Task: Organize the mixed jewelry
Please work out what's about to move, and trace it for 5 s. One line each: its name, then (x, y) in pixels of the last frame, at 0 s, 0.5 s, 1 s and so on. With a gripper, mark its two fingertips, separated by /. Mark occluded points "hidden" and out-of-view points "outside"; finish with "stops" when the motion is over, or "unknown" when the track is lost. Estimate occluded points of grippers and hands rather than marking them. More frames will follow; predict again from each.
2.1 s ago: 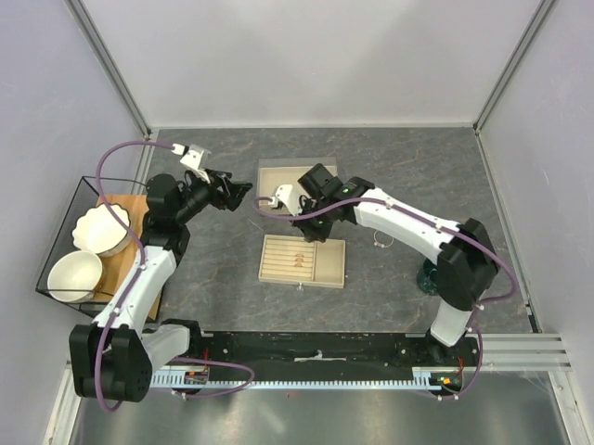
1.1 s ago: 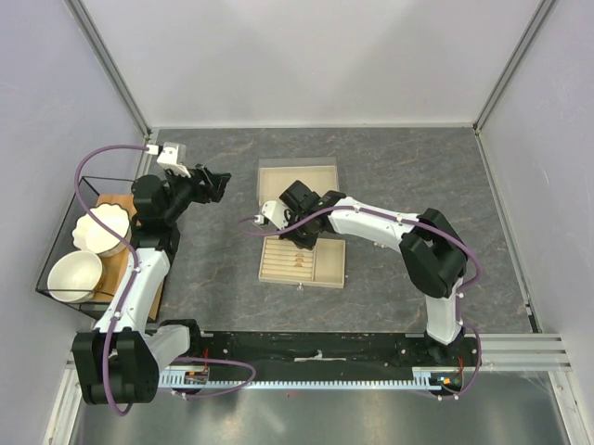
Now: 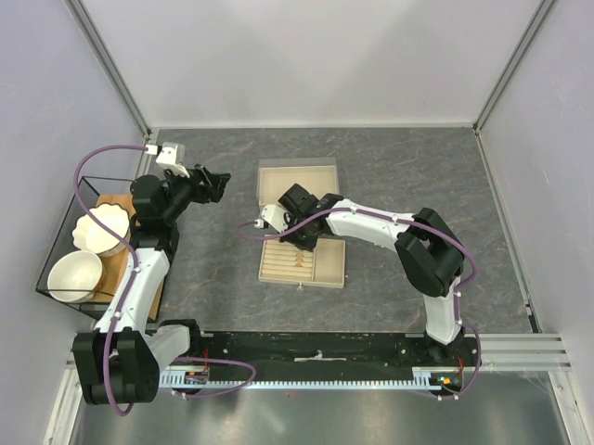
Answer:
robot's left gripper: (208, 170)/(228, 173) (208, 170)/(228, 173) (208, 171)/(228, 174) (209, 171)/(229, 174) (211, 171)/(230, 175) (214, 172)/(233, 177) stops
robot's right gripper: (301, 247)/(301, 247) (300, 249)/(300, 249) (302, 249)/(302, 249) (302, 249)/(302, 249) (303, 249)/(304, 243) (316, 227)/(319, 219) (378, 239)/(386, 226) (377, 250)/(384, 237) (375, 249)/(377, 245) (367, 237)/(367, 237) (326, 251)/(326, 251)

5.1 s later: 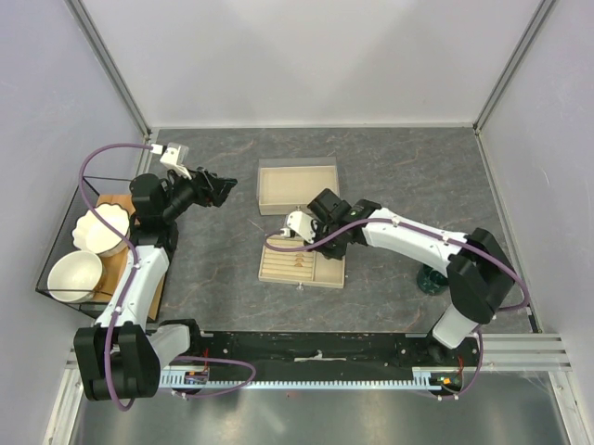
beige jewelry tray with ring slots: (302, 261) (302, 261) (302, 261) (302, 261) (302, 261) (302, 261) (302, 260) (303, 259) (294, 238) (296, 234) (296, 233)
robot's left gripper: (217, 174)/(235, 179) (216, 174)/(234, 178) (216, 174)/(234, 178) (215, 174)/(234, 178) (215, 174)/(233, 178) (215, 175)/(233, 178) (215, 175)/(233, 179) (218, 157)/(235, 161) (231, 119)/(245, 123) (274, 125)/(283, 135) (279, 140)/(286, 150)
robot's right gripper: (327, 255)/(327, 255) (330, 264)/(330, 264) (326, 267)/(327, 267) (321, 261)/(324, 248) (319, 283)/(320, 268) (317, 290)/(318, 275) (316, 287)/(316, 278) (318, 280)/(318, 280) (309, 260)/(309, 260) (313, 257)/(313, 257) (313, 254)/(313, 254)

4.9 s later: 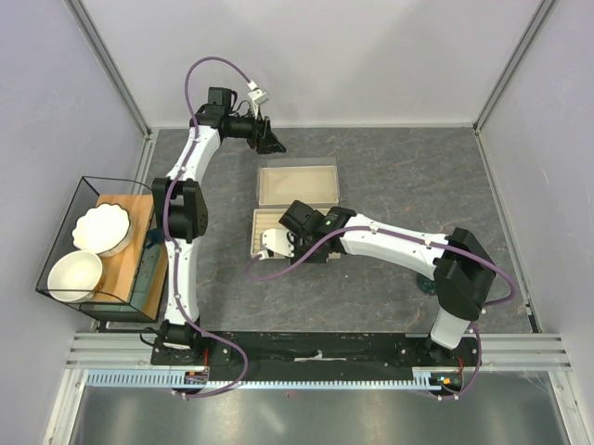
beige jewelry tray with ring slots: (296, 234) (297, 229) (298, 225) (300, 222) (298, 221) (297, 220) (297, 218) (296, 217) (296, 215) (297, 211) (297, 207)
robot's left gripper: (278, 140)/(286, 150) (286, 142)/(292, 153) (292, 154)/(297, 165) (292, 156)/(298, 168) (296, 159)/(300, 171) (296, 161)/(300, 172) stops
robot's right gripper: (313, 255)/(313, 255) (314, 250)/(314, 250) (312, 247)/(312, 247) (316, 243)/(316, 243) (314, 241)/(314, 241) (313, 239)/(313, 239) (313, 237)/(313, 237) (313, 235)/(313, 235) (313, 233)/(313, 233) (313, 230)/(313, 230) (313, 226)/(313, 226)

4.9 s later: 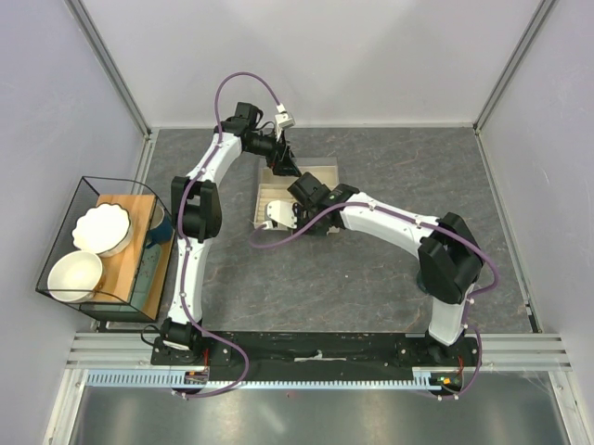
beige jewelry tray with ring slots: (297, 208) (298, 203) (299, 197) (299, 191) (300, 188) (300, 187) stops
robot's right gripper: (313, 227)/(313, 227) (314, 222)/(314, 222) (316, 215)/(316, 215) (316, 208)/(316, 207) (316, 210)/(316, 199) (314, 196)/(315, 184) (313, 210)/(314, 199) (315, 220)/(316, 211) (315, 222)/(316, 214) (313, 211)/(314, 204) (315, 212)/(316, 203)

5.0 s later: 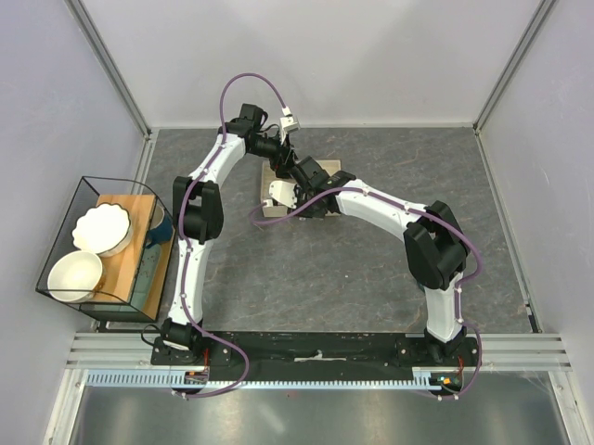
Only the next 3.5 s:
robot's left gripper: (301, 165)/(305, 178) (301, 164)/(305, 177) (289, 135)/(299, 149) (250, 84)/(273, 102) (202, 87)/(235, 98) (186, 121)/(221, 128) (197, 130)/(229, 135) (191, 124)/(225, 130)
robot's right gripper: (315, 212)/(316, 203) (316, 216)/(318, 201) (318, 207)/(322, 186) (331, 150)/(346, 118) (388, 86)/(424, 65) (417, 100)/(460, 93) (410, 107)/(450, 101) (410, 105)/(450, 99)

